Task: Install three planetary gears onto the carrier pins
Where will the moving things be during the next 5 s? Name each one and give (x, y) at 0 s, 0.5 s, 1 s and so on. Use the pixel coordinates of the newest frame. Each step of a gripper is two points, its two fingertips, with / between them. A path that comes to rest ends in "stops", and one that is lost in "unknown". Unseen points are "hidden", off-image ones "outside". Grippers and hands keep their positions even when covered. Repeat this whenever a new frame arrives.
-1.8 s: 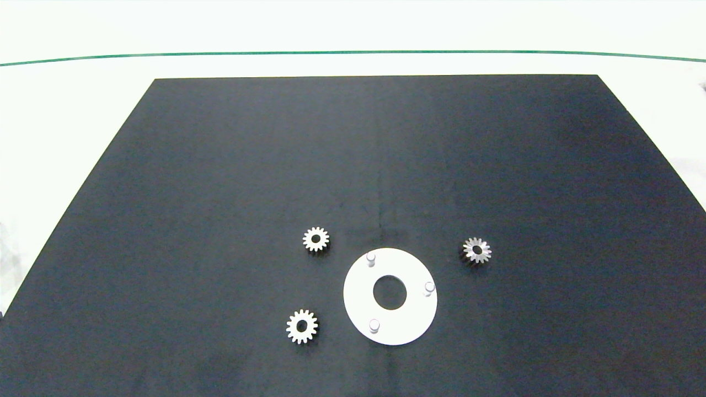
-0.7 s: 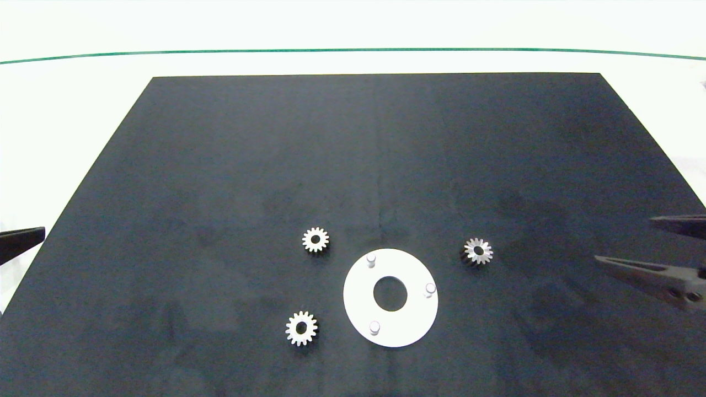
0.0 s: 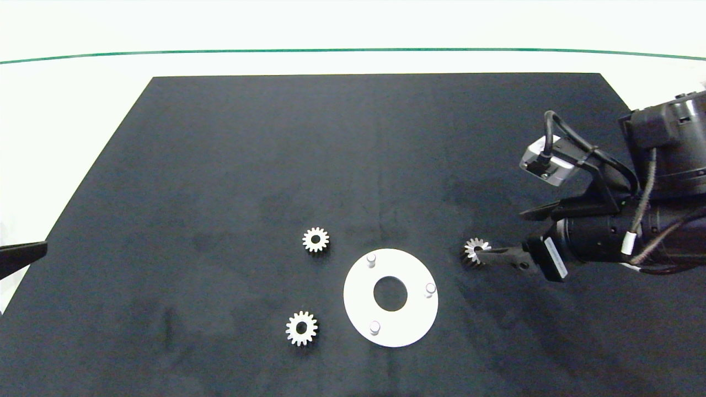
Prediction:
small silver gear: (478, 251) (478, 251) (478, 251) (478, 251) (478, 251) (478, 251) (477, 251) (474, 253) (460, 260) (440, 270) (431, 276)
robot's left gripper: outside/(42, 249) outside/(36, 247) outside/(32, 250) outside/(28, 247) outside/(25, 246) outside/(24, 247) outside/(23, 247) outside/(21, 247) stops
robot's right gripper: (483, 250)/(526, 213) (455, 257)/(495, 221) (455, 261)/(491, 229) (464, 257)/(493, 233) (467, 256)/(490, 237) (469, 255)/(486, 240) (471, 253)/(482, 244) (472, 255)/(477, 250) (469, 261)/(471, 259) (438, 275)/(440, 271) (428, 279)/(430, 276)

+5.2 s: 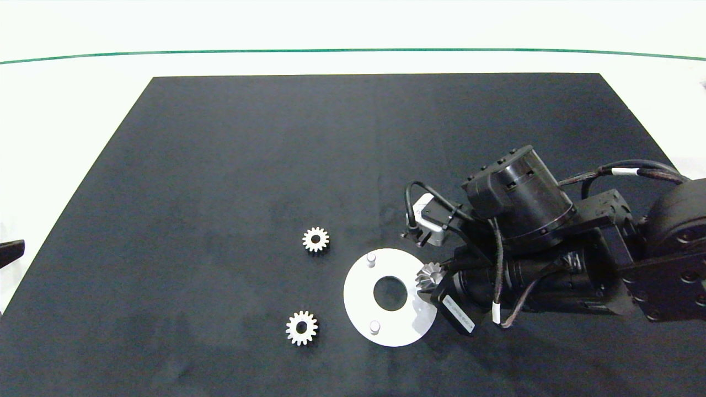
robot's left gripper: outside/(17, 249) outside/(16, 249) outside/(15, 248) outside/(13, 249) outside/(13, 249) outside/(13, 249) outside/(30, 256) (23, 255)/(103, 292) (158, 258)/(209, 328) (221, 293)/(260, 371) (270, 285)/(308, 358)
robot's right gripper: (430, 278)/(432, 275) (429, 281)/(431, 278) (428, 282)/(431, 279) (430, 281)/(433, 278) (431, 284)/(433, 281) (412, 310)/(451, 257) (437, 307)/(477, 251) (620, 306)/(673, 240) outside outside outside

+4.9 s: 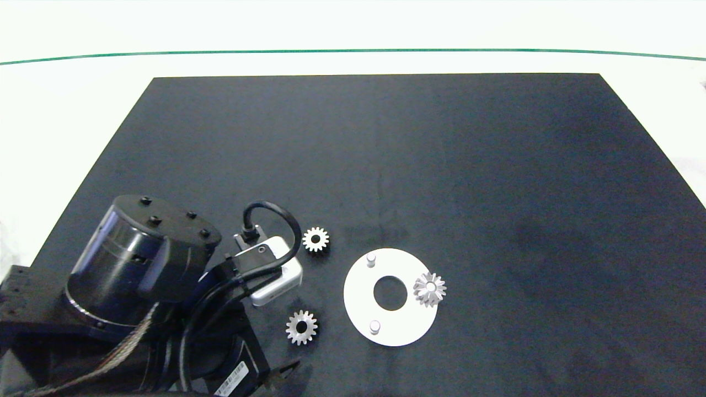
robot's left gripper: (260, 288)/(298, 362) (285, 288)/(319, 359) (301, 300)/(334, 371) (303, 309)/(332, 372) (300, 310)/(324, 361) (301, 317)/(320, 358) (306, 323)/(319, 352) (307, 329)/(316, 348) (314, 323)/(318, 332) (340, 305)/(344, 313) (363, 326)/(367, 335)

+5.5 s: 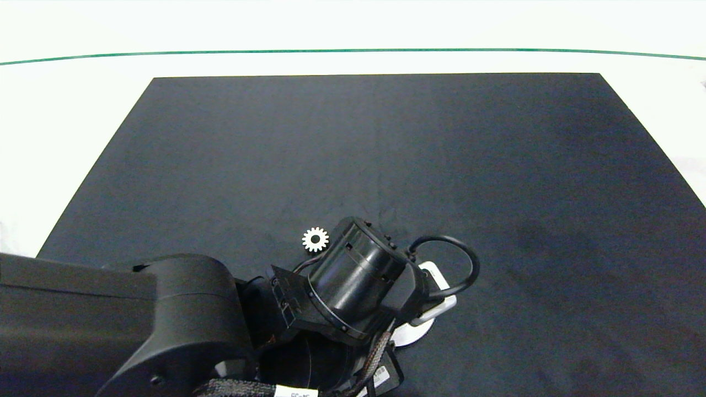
robot's left gripper: (381, 322)/(385, 331) (385, 322)/(388, 330) (381, 323)/(385, 332) (376, 325)/(380, 334) (375, 322)/(379, 331) (372, 317)/(376, 326) (371, 319)/(375, 327) (372, 323)/(376, 331) (359, 294)/(393, 368) (357, 287)/(397, 360) (299, 224)/(351, 273)

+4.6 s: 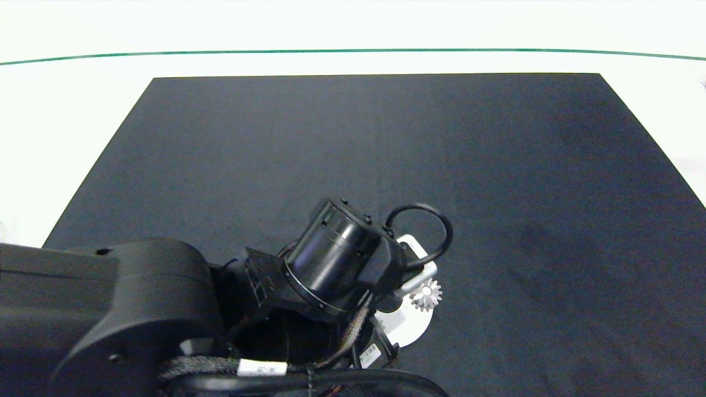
robot's left gripper: (352, 274)/(394, 344) (291, 221)/(343, 266) (289, 207)/(344, 245) (301, 210)/(356, 236) (282, 214)/(336, 237) (282, 219)/(335, 241) (284, 223)/(336, 245) (288, 228)/(331, 247) (296, 232)/(331, 248) (301, 233)/(328, 246) (306, 235)/(325, 244)

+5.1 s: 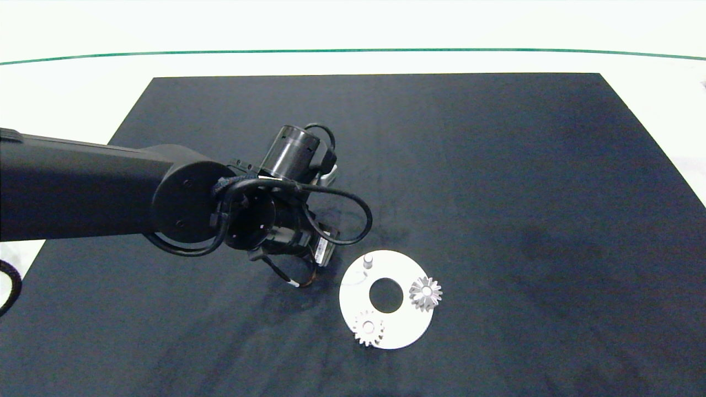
robot's left gripper: (307, 235)/(324, 244) (305, 236)/(315, 240) (305, 236)/(315, 241) (345, 230)/(354, 235) (354, 241)/(363, 247) (362, 249)/(371, 256) stops

